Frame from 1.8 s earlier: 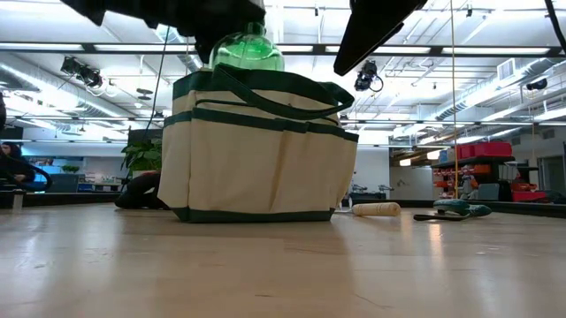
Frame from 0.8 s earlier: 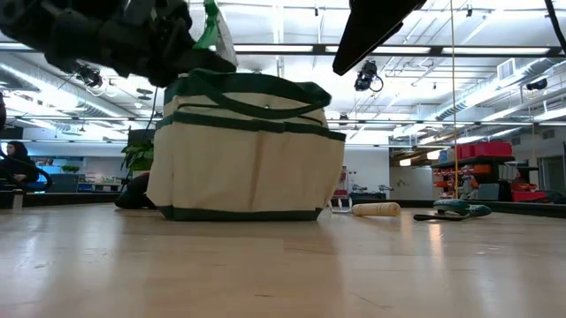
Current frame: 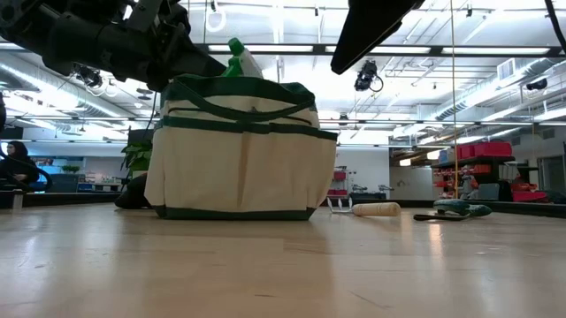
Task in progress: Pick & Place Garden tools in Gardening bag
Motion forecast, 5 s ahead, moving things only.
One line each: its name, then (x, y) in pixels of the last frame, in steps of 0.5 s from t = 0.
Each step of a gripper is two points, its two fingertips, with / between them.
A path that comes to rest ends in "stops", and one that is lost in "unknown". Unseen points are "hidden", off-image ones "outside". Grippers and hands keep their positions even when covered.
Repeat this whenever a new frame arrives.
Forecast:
green spray bottle: (235, 113) (235, 113) (235, 113) (232, 117) (228, 121) (223, 124) (211, 125) (198, 125) stops
canvas gardening bag with green trim: (240, 149) (240, 149) (240, 149) (241, 150) (242, 150) (241, 150) (233, 150) (225, 150) stops
robot's left gripper: (233, 89)/(233, 75) (233, 86)/(233, 72) (229, 53)/(228, 36) (249, 37)/(248, 19) (268, 59)/(268, 44) (242, 83)/(240, 68) (211, 82)/(208, 69) (217, 74)/(216, 62) (204, 26)/(201, 8) (191, 24)/(187, 6) (189, 27)/(186, 10)
robot's right gripper: (333, 69)/(335, 72) (333, 69)/(335, 72) (331, 68)/(333, 71) (322, 64)/(324, 67) (323, 65)/(325, 68) (324, 66)/(326, 69) (323, 65)/(325, 68) (321, 65)/(324, 68) (356, 102)/(361, 100) (366, 129)/(372, 127) (358, 142)/(365, 141)

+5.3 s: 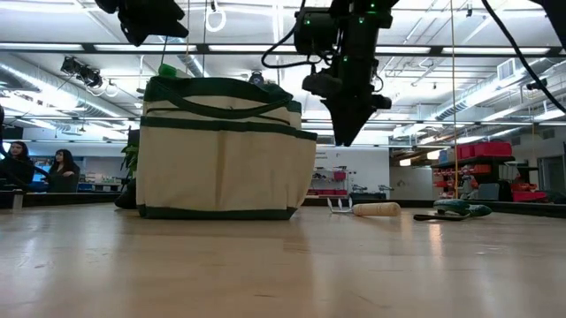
robot's right gripper: (340, 145)/(347, 146) (361, 174)/(369, 176) (380, 185)/(388, 189) (373, 186)/(381, 191) (363, 183)/(371, 188) (363, 192)/(374, 197) (357, 204)/(373, 208) (350, 203)/(365, 208) (351, 204)/(367, 209) (356, 220)/(371, 222) (364, 220)/(367, 221)

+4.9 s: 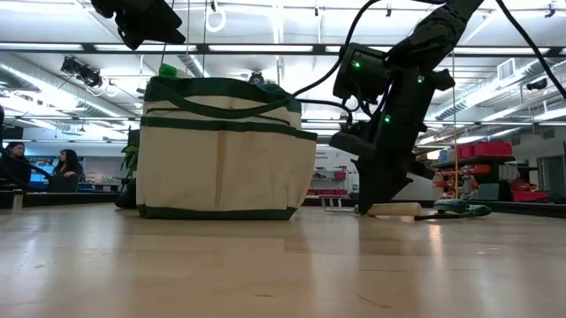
hand rake with wooden handle: (371, 208) (361, 185) (322, 122) (295, 75) (281, 70) (266, 64) (257, 65) (253, 70) (244, 81) (243, 87) hidden
robot's right gripper: (363, 220)/(369, 221) (354, 188)/(358, 189) (319, 125)/(322, 127) (288, 72)/(290, 76) (279, 42)/(281, 46) (258, 59)/(260, 62) (255, 60)/(256, 63) (250, 74)/(252, 76) (244, 89)/(247, 93) (245, 94)/(249, 98) (244, 93)/(250, 101)

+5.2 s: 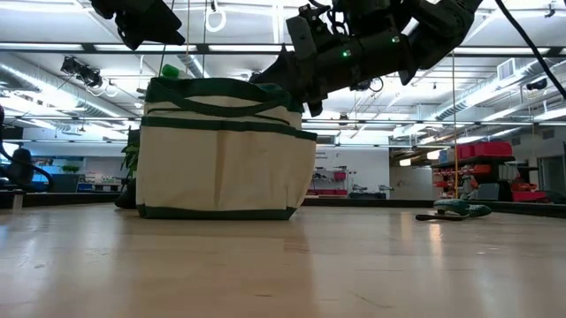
green pruning shears with strap: (461, 208) (461, 208) (461, 208) (461, 208) (461, 208) (461, 208) (461, 208) (463, 208) (465, 208) (465, 208) (446, 196)
robot's right gripper: (243, 92)/(251, 101) (268, 77)/(273, 86) (329, 79)/(334, 87) (418, 136)/(427, 139) (445, 145)/(457, 146) (451, 164)/(465, 164) (445, 197)/(459, 199) (444, 209)/(459, 212) (445, 214)/(459, 217) (451, 215)/(456, 217) (440, 213)/(444, 214)

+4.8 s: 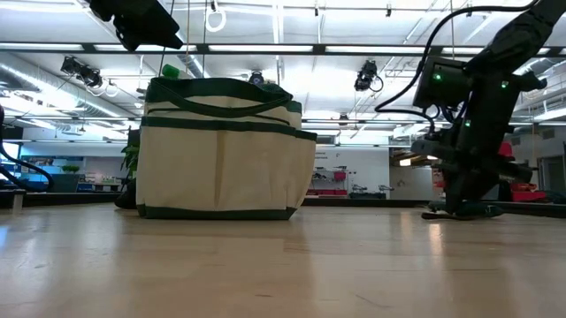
green pruning shears with strap: (465, 208) (416, 178) (367, 147) (347, 106) (329, 66) (293, 36) (272, 2) (269, 1) (256, 17) (241, 36) (240, 51)
robot's right gripper: (450, 216)/(455, 217) (405, 195)/(409, 197) (360, 150)/(363, 154) (339, 104)/(341, 109) (330, 52)/(331, 57) (293, 31)/(294, 37) outside outside (244, 5)/(245, 10) (235, 34)/(237, 38) (243, 64)/(245, 67)

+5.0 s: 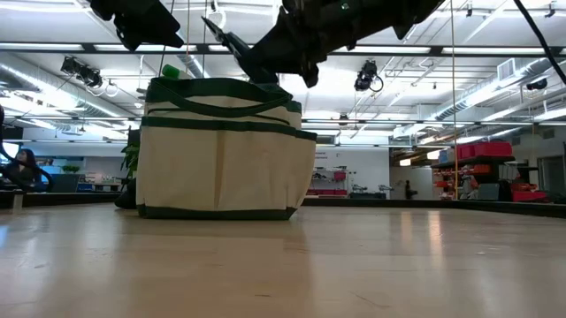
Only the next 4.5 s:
green pruning shears with strap: (240, 52) (239, 68) (237, 83) hidden hidden hidden hidden hidden hidden hidden
robot's left gripper: (182, 43)/(178, 28) (182, 43)/(178, 28) (182, 43)/(178, 28) (182, 43)/(178, 28) (182, 43)/(178, 28) (182, 43)/(178, 28) (183, 41)/(180, 26) (189, 47)/(188, 35) (175, 100)/(182, 95) (157, 119)/(164, 117)
robot's right gripper: (243, 64)/(245, 67) (242, 83)/(244, 86) (242, 101)/(244, 103) (242, 100)/(245, 105) (240, 95)/(244, 103) (237, 71)/(241, 80) (241, 64)/(245, 73) (244, 71)/(248, 80) (240, 60)/(244, 70) (238, 57)/(243, 67)

